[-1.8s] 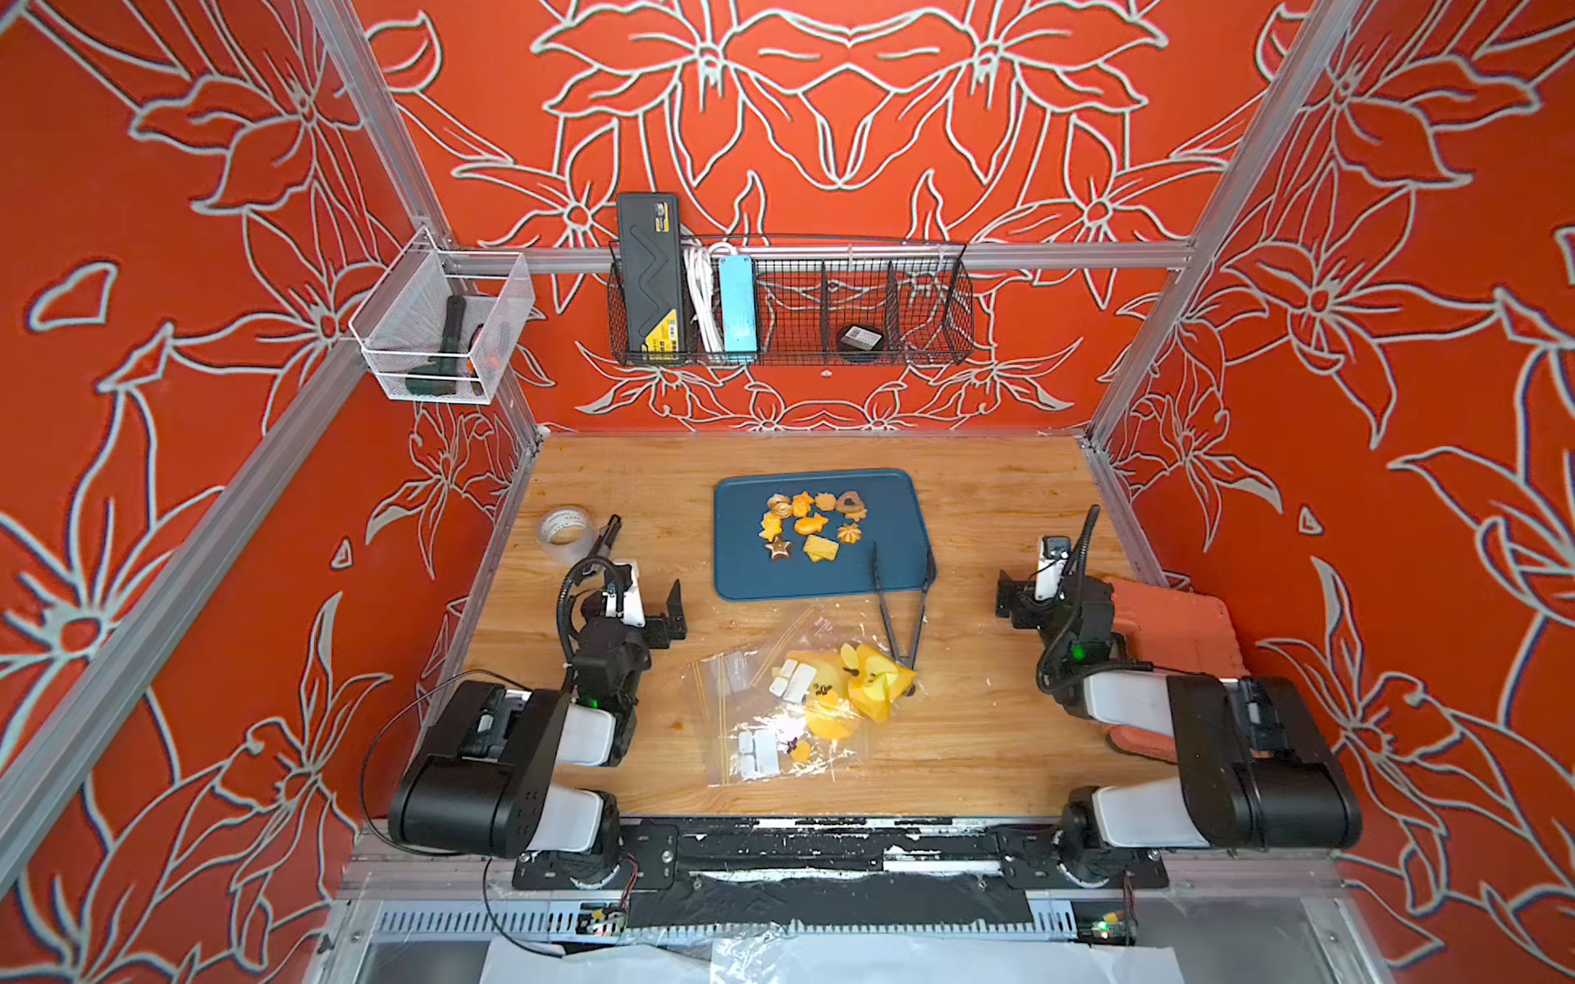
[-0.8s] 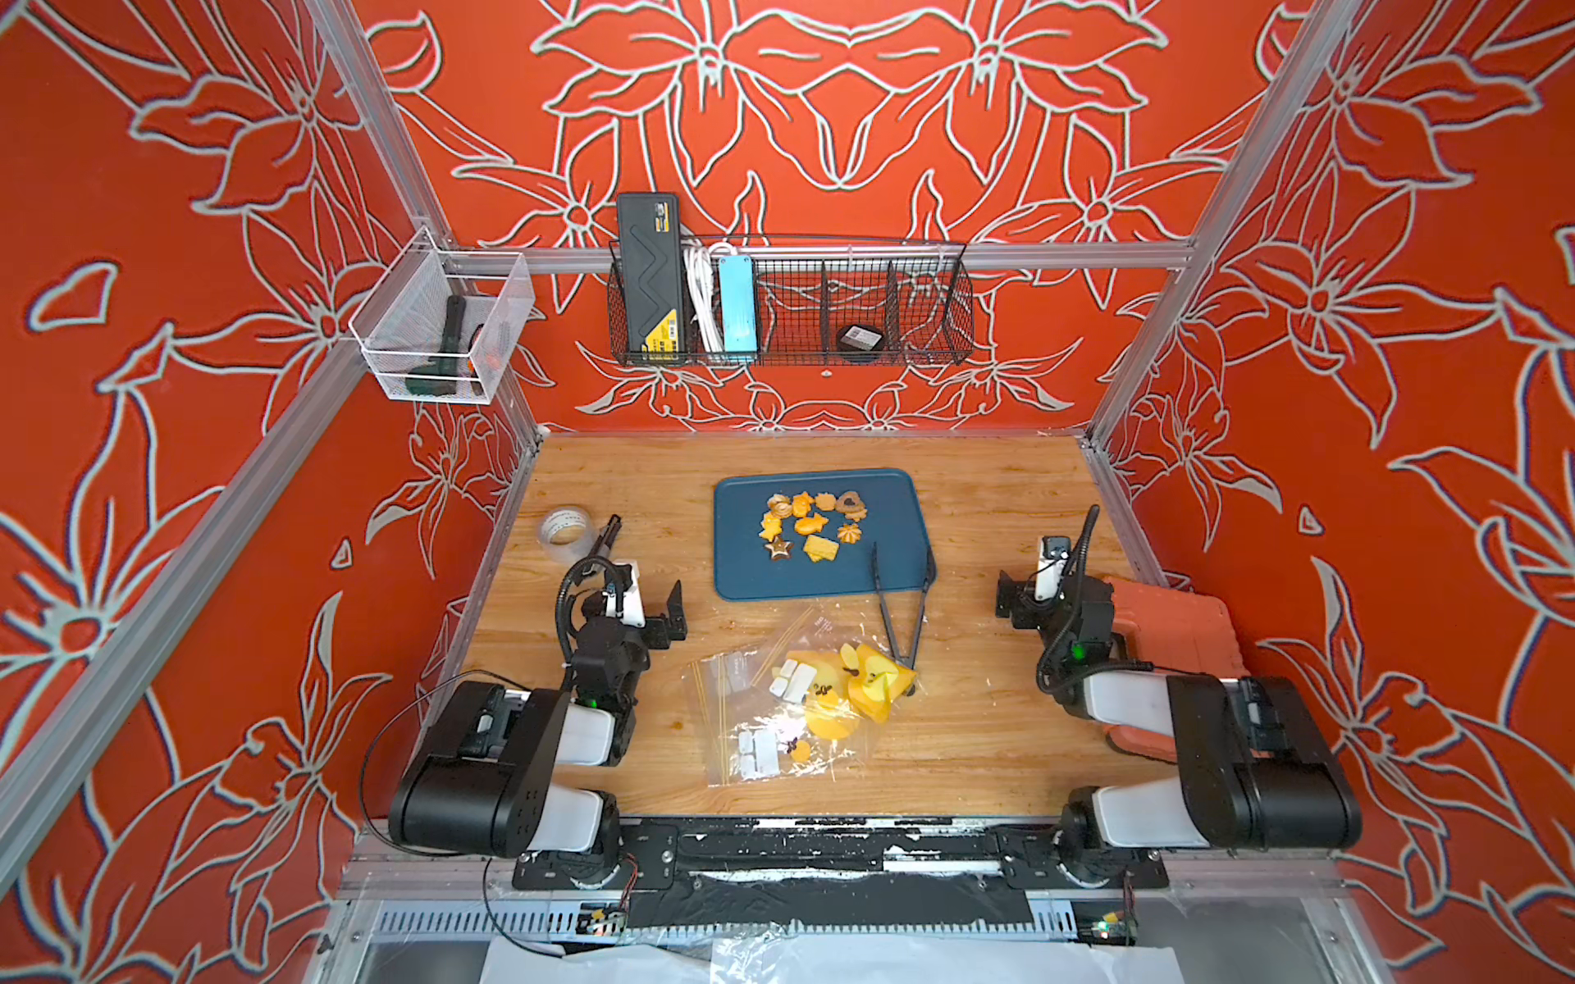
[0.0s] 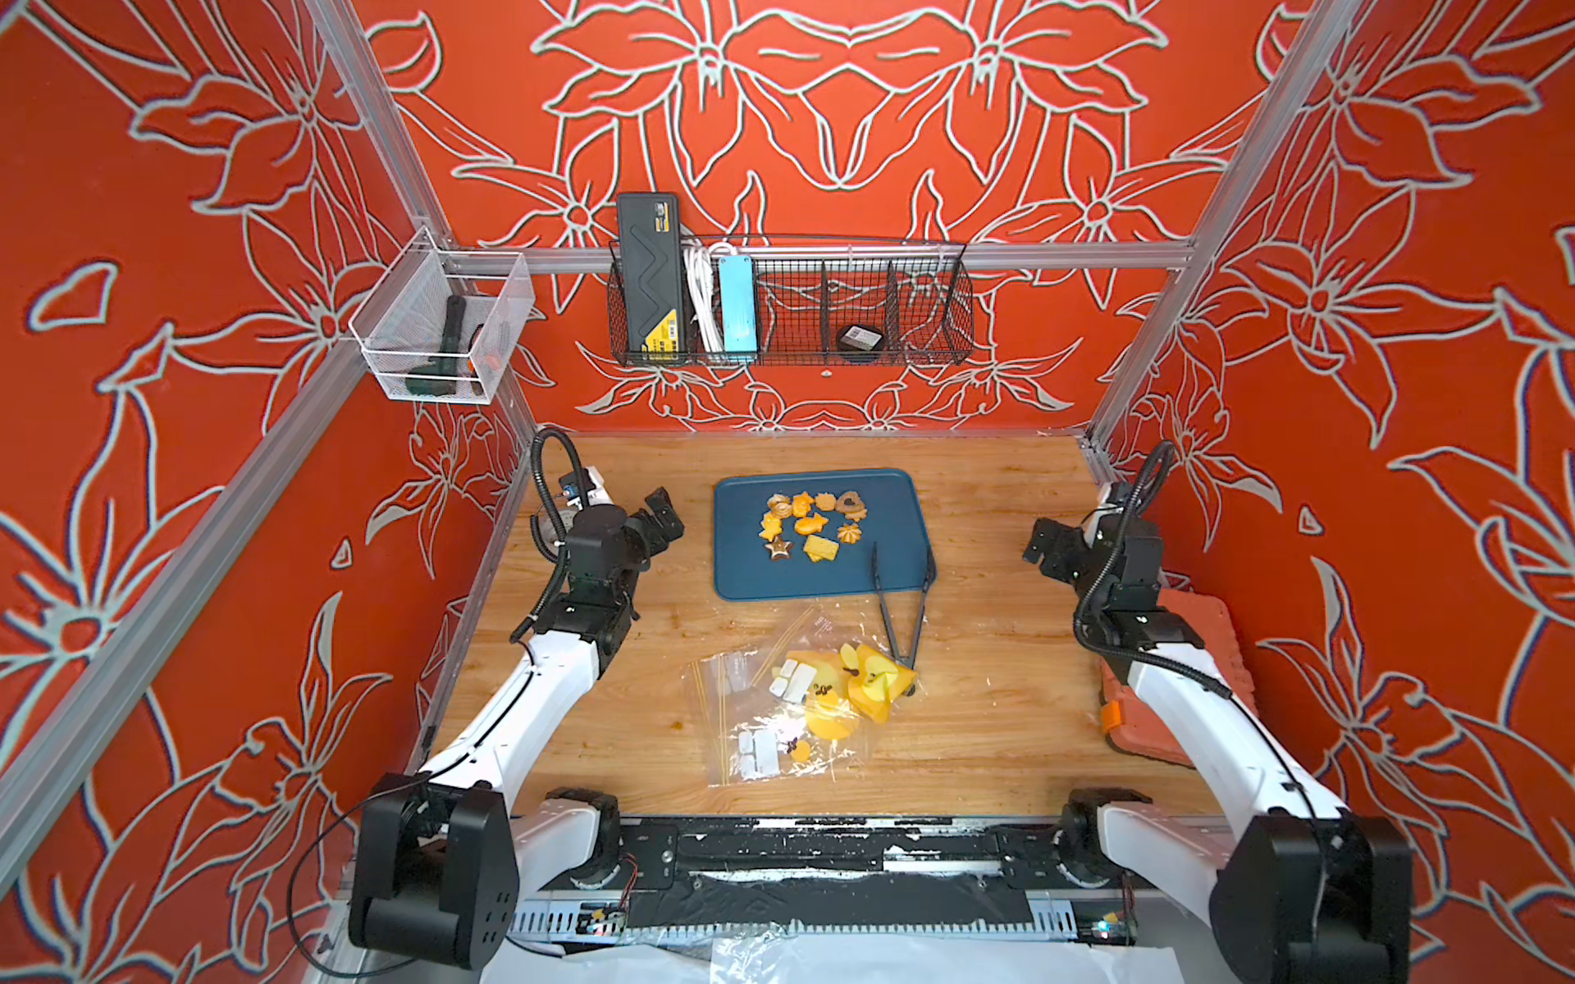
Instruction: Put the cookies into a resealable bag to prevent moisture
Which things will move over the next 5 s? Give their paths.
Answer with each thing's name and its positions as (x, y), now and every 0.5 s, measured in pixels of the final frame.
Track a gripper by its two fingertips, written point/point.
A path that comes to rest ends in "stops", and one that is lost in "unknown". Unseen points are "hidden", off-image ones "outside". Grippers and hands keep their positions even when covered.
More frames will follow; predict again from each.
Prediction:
clear resealable bag with yellow print: (832, 672) (832, 672) (832, 672) (833, 672) (859, 665) (871, 662) stops
left gripper: (608, 480)/(664, 490) (713, 548)/(731, 574) (742, 581)/(745, 613) (738, 599)/(739, 632) (747, 615)/(743, 649) (763, 630)/(758, 665) (772, 643)/(765, 673) (779, 656)/(772, 679) (797, 667)/(790, 685) (810, 671)/(803, 688) (813, 667)/(808, 681)
right gripper: (1034, 522)/(1078, 512) (936, 628)/(947, 606) (882, 748)/(869, 713) (852, 745)/(838, 714) (906, 723)/(899, 698) (907, 695)/(904, 674) (907, 686)/(905, 672) (917, 685)/(915, 677) stops

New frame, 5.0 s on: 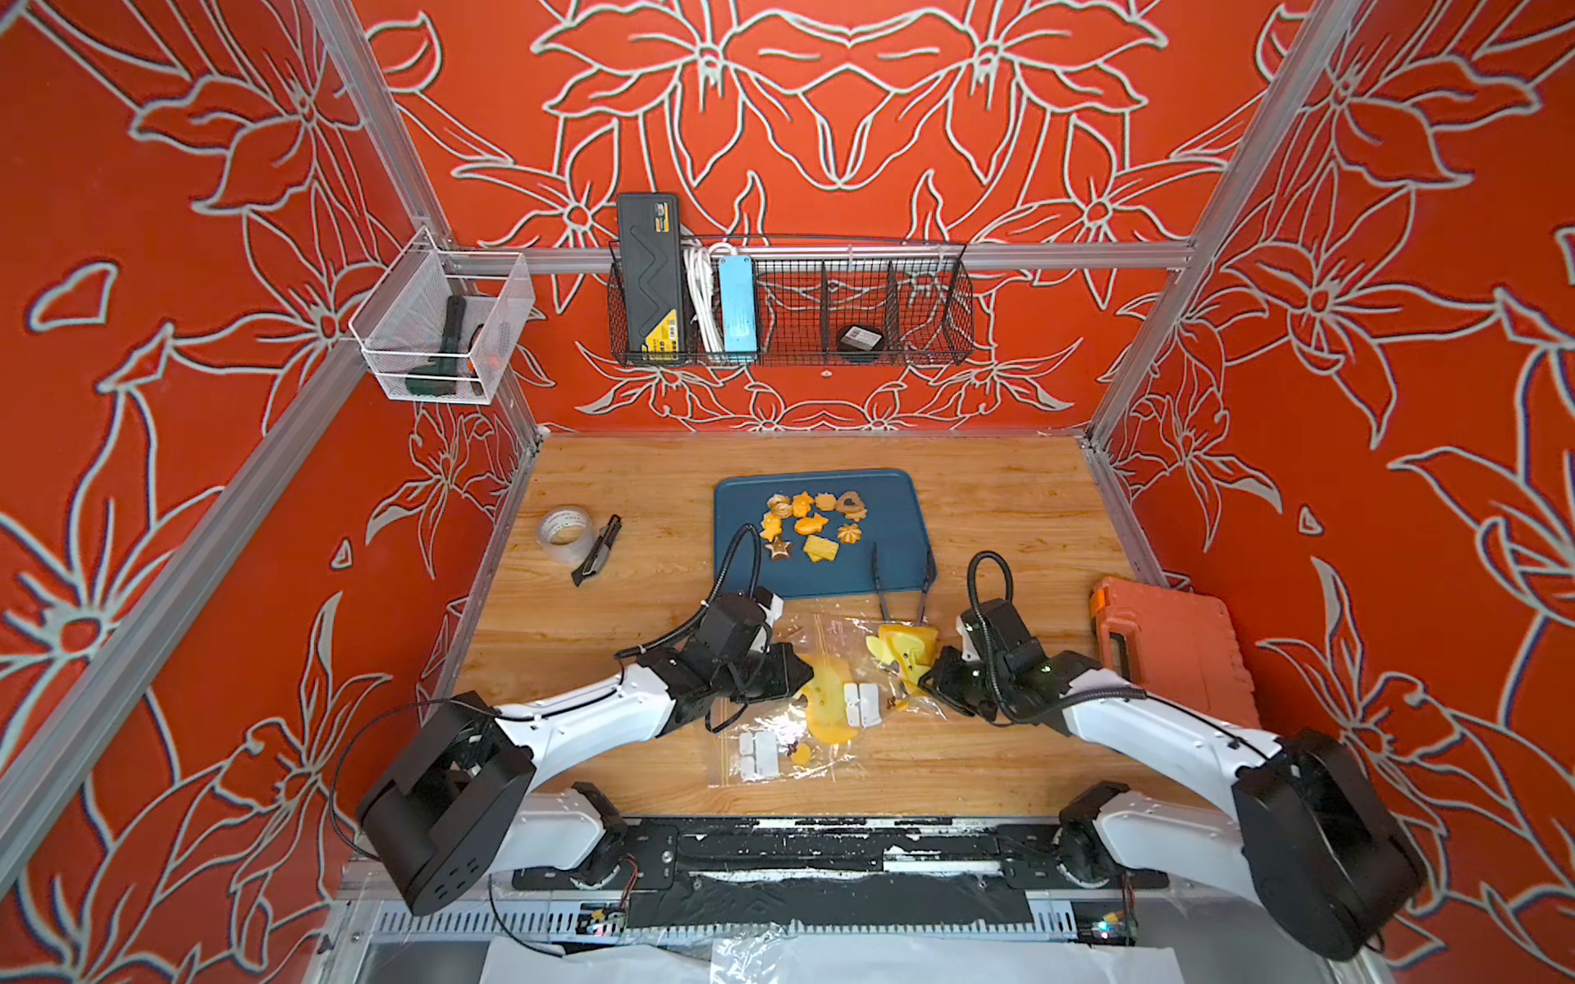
clear resealable bag with yellow print: (879, 669) (880, 666) (882, 660) (882, 655) (866, 616) hidden hidden (687, 561) stops
left gripper: (812, 667)/(807, 681) (824, 667)/(819, 680) (835, 664)/(830, 675) (836, 663)/(833, 673) (825, 622)/(823, 632) (714, 529)/(711, 539) (696, 529)/(693, 539) (709, 553)/(704, 563) stops
right gripper: (920, 686)/(918, 679) (920, 686)/(918, 679) (920, 686)/(918, 679) (919, 683)/(916, 676) (929, 661)/(919, 633) (929, 666)/(924, 634) (910, 665)/(921, 641) (888, 660)/(917, 646) (883, 657)/(917, 646) (886, 653)/(920, 644) (900, 648)/(929, 640)

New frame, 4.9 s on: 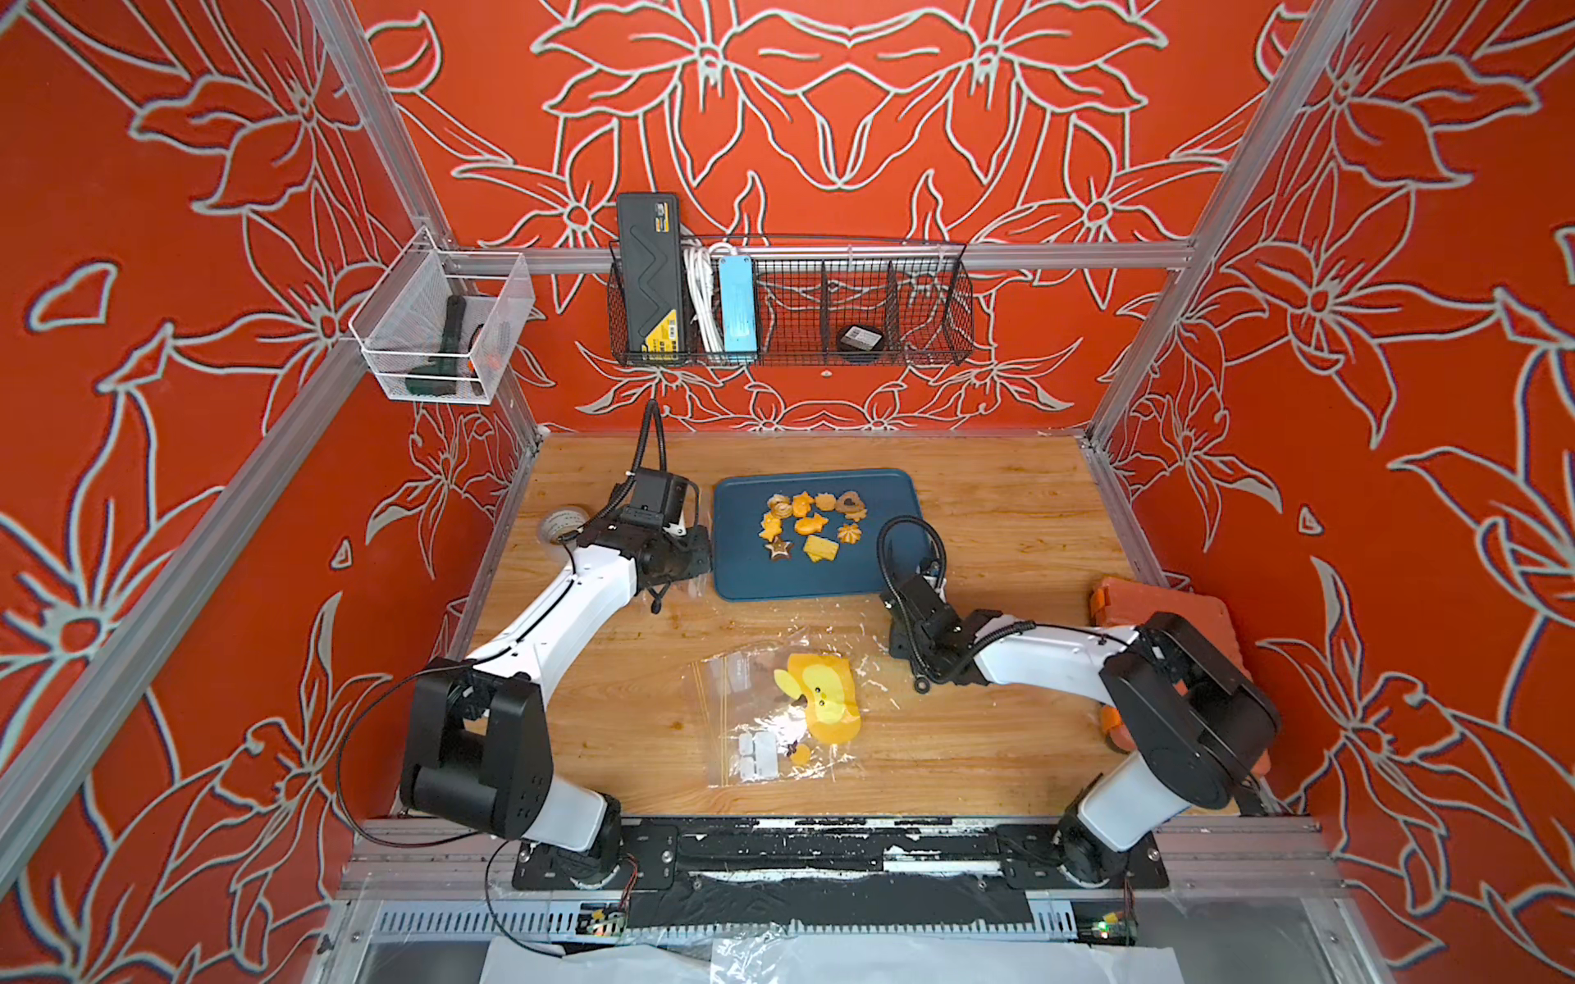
clear resealable bag with yellow print: (679, 561) (684, 552) (688, 553) (685, 553) (682, 551) (682, 551) (691, 550) (707, 548) (724, 546) stops
black kitchen tongs: (913, 617) (911, 614) (893, 614) (871, 600) (865, 589) (877, 586) (878, 576) (868, 561) (859, 546) (860, 550) (879, 575)
left gripper: (706, 553)/(701, 563) (712, 539)/(707, 549) (718, 540)/(713, 550) (721, 538)/(716, 548) (721, 534)/(716, 544) (721, 534)/(716, 544) (726, 536)/(721, 546) (733, 540)/(728, 550) (741, 544)/(736, 553) stops
right gripper: (898, 649)/(928, 642) (907, 644)/(935, 632) (893, 636)/(917, 620) (872, 617)/(893, 600) (869, 606)/(887, 590) (882, 602)/(897, 587) (883, 592)/(899, 578) (873, 579)/(891, 564) (864, 566)/(883, 551) (862, 568)/(883, 554) (878, 590)/(900, 575)

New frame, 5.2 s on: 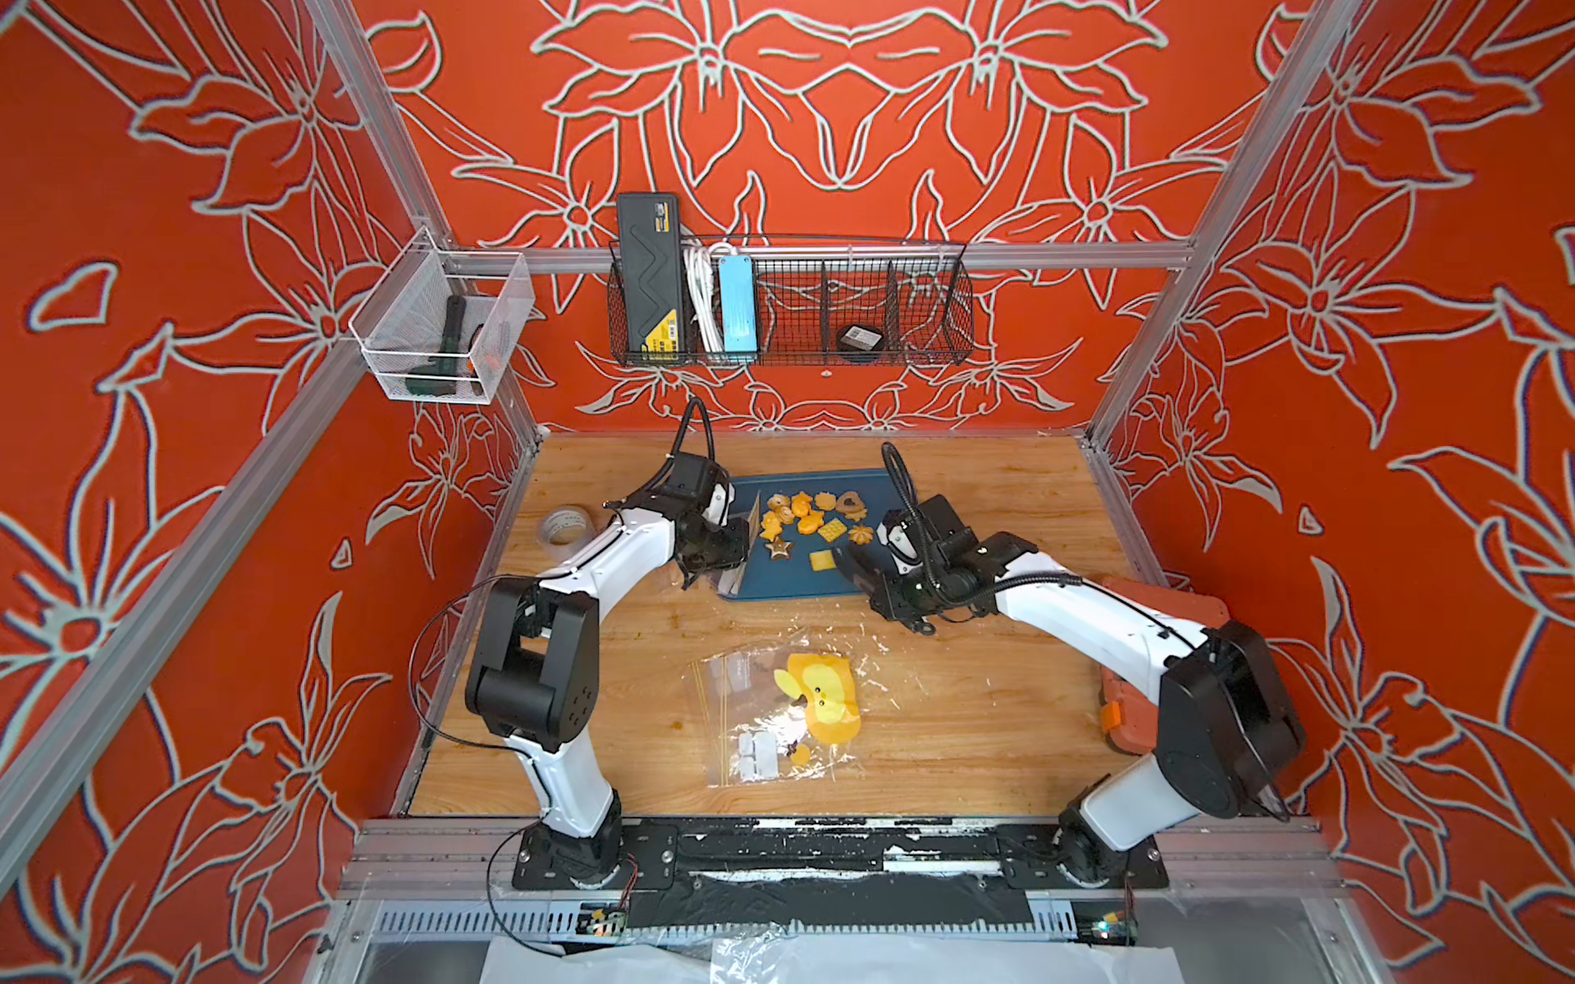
black kitchen tongs: (881, 585) (863, 587) (858, 589) (865, 572) (839, 553) (828, 549) (829, 563) (805, 563) stops
square yellow cookie: (822, 561) (825, 559) (826, 554) (821, 533) (782, 521) (775, 525) (775, 546) (746, 553) (749, 545) (747, 542) (733, 544)
right gripper: (879, 600)/(901, 583) (859, 602)/(881, 585) (859, 605)/(878, 591) (871, 593)/(887, 580) (846, 573)/(861, 560) (835, 566)/(850, 554) (834, 578)/(849, 566) (815, 578)/(827, 563) (806, 572)/(818, 557) stops

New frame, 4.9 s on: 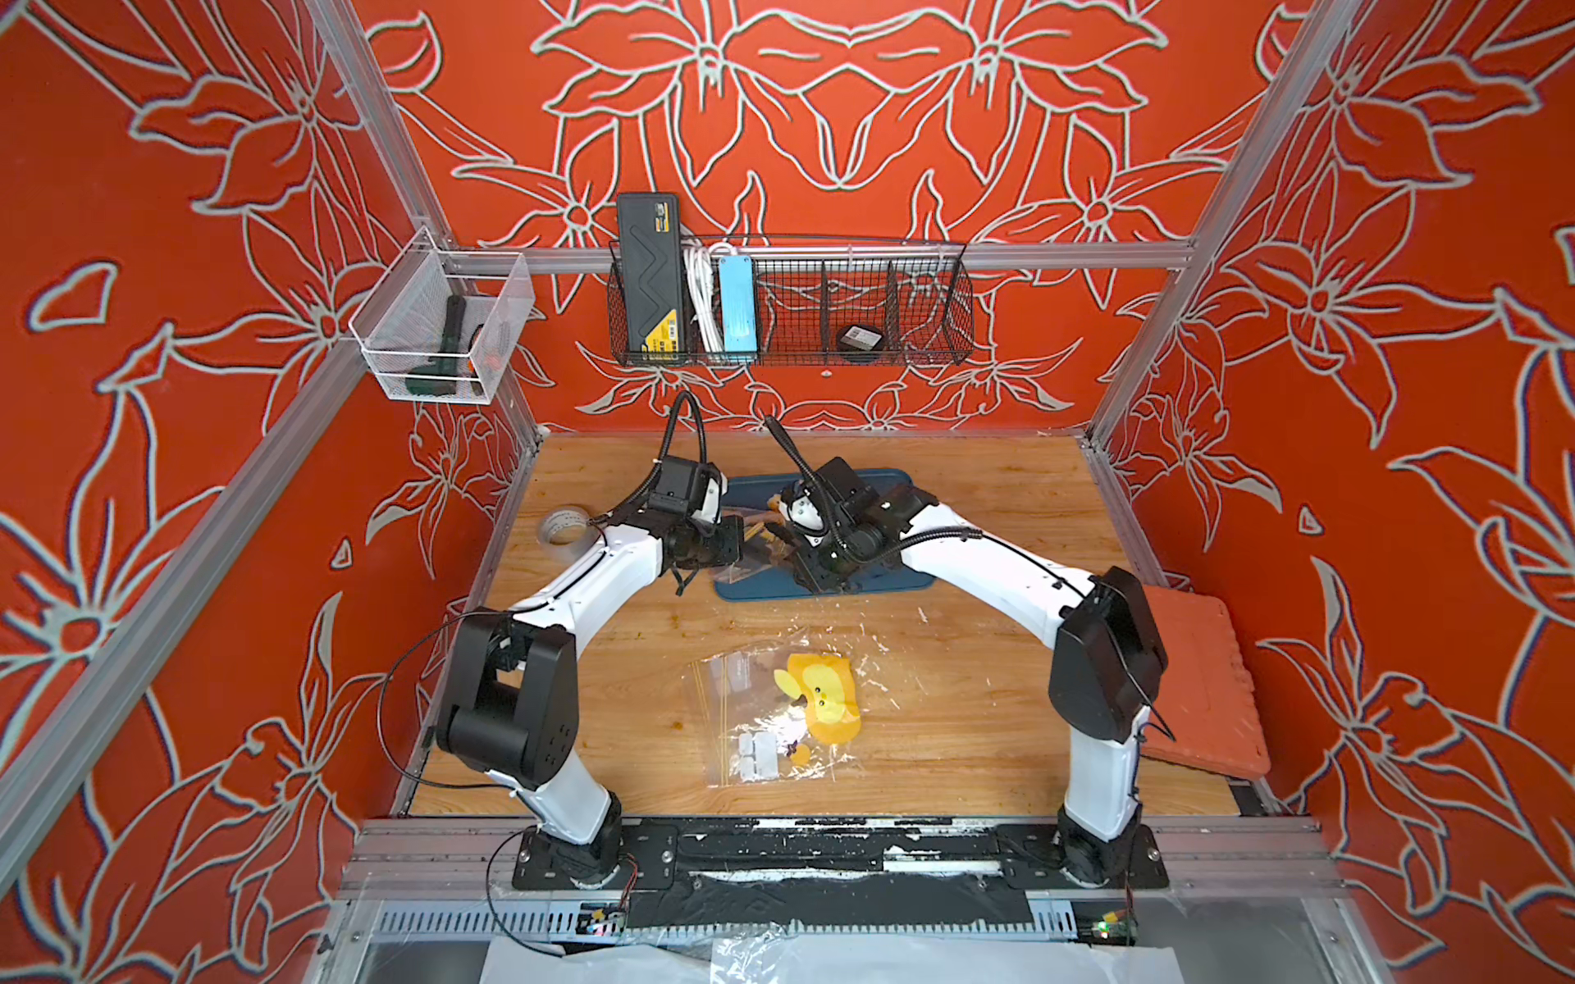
clear resealable bag with yellow print: (743, 544) (743, 544) (738, 534) (720, 525) (712, 519) (723, 520) (734, 523) (736, 524) (734, 524) (726, 524) (714, 524)
black kitchen tongs: (795, 556) (816, 563) (849, 571) (834, 572) (826, 574) (837, 567) (828, 548) (797, 548) (808, 555) (847, 562) (816, 557)
star-shaped cookie: hidden (778, 546) (778, 546) (778, 546) (781, 548) (793, 539) (781, 517) (747, 524) (743, 534) (738, 533) (728, 529)
left gripper: (741, 536)/(738, 546) (741, 538)/(738, 548) (726, 529)/(724, 539) (709, 518)/(708, 528) (701, 511)/(701, 521) (710, 511)/(710, 521) (720, 515)/(720, 525) (721, 517)/(721, 526) (720, 516)/(720, 526) (711, 514)/(711, 523) (699, 512)/(699, 522)
right gripper: (797, 571)/(815, 549) (818, 580)/(836, 559) (851, 593)/(871, 571) (833, 590)/(853, 569) (826, 587)/(843, 570) (842, 579)/(856, 567) (837, 564)/(851, 551) (806, 563)/(819, 549) (813, 575)/(831, 552) (846, 581)/(868, 562) (813, 572)/(835, 556)

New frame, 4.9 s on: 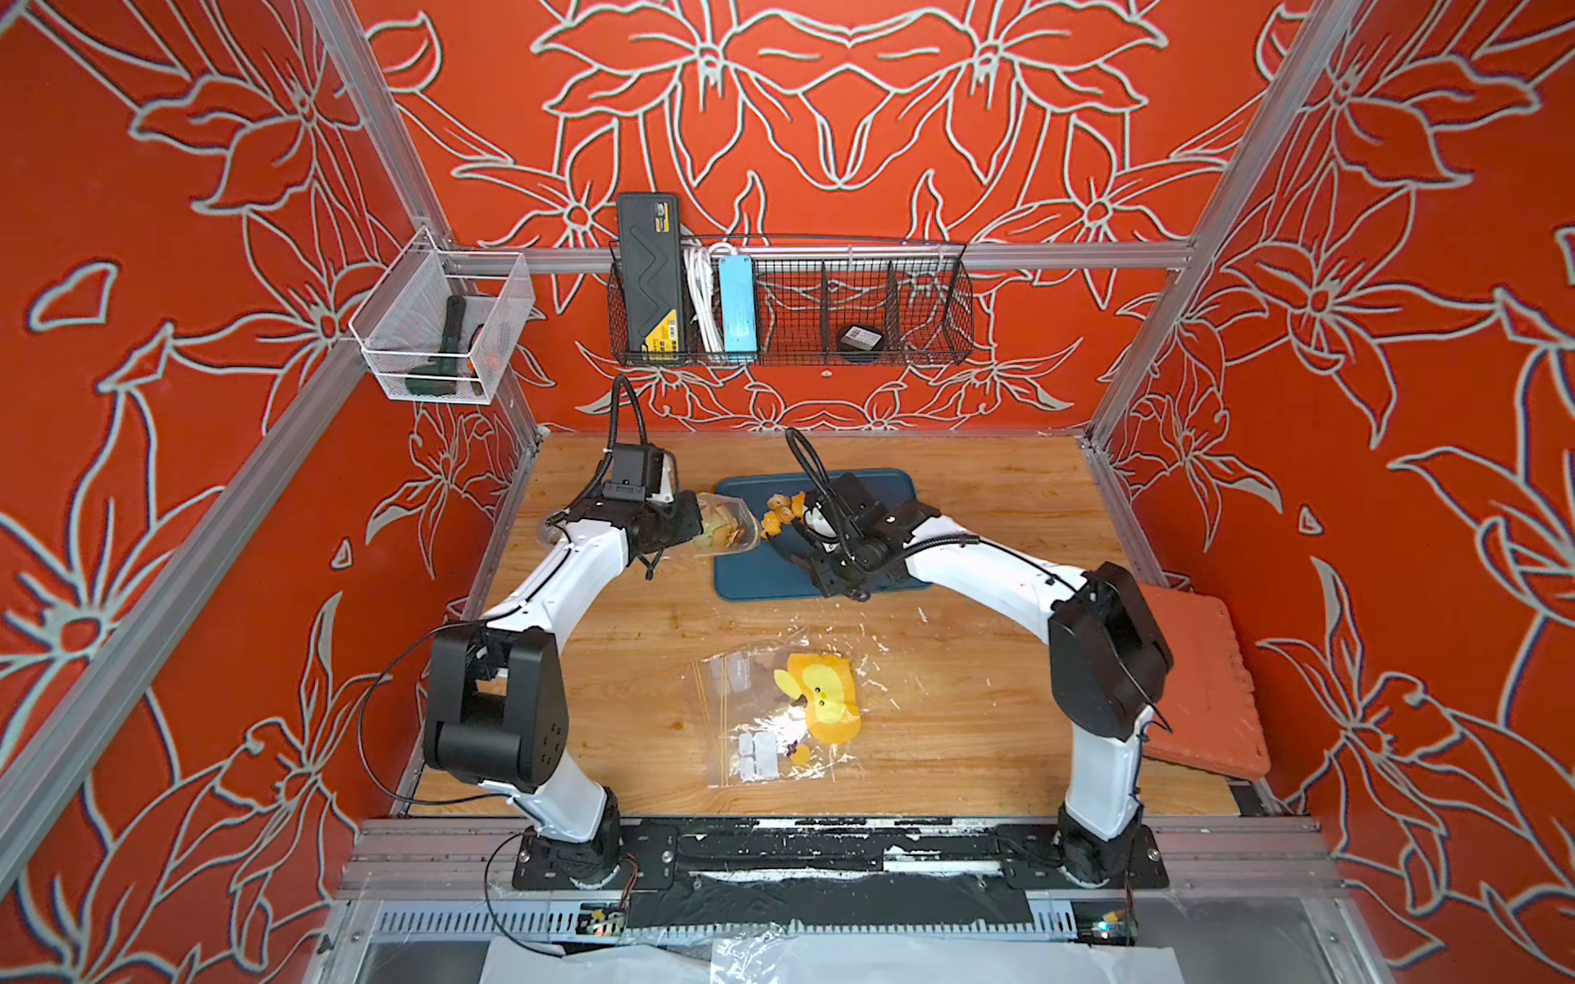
black kitchen tongs: (817, 558) (811, 553) (805, 548) (810, 547) (824, 548) (837, 546) (807, 549) (795, 566) (819, 560) (874, 562) (892, 569)
yellow fish-shaped cookie: (770, 524) (771, 521) (772, 518) (780, 514) (791, 508) (800, 497) (748, 499) (733, 529) (748, 540) stops
right gripper: (815, 573)/(837, 556) (808, 569)/(829, 556) (802, 565)/(822, 556) (810, 565)/(829, 557) (826, 568)/(843, 558) (839, 563)/(856, 553) (817, 571)/(832, 558) (802, 583)/(817, 571) (821, 583)/(842, 563) (873, 581)/(895, 565) (887, 583)/(909, 566)

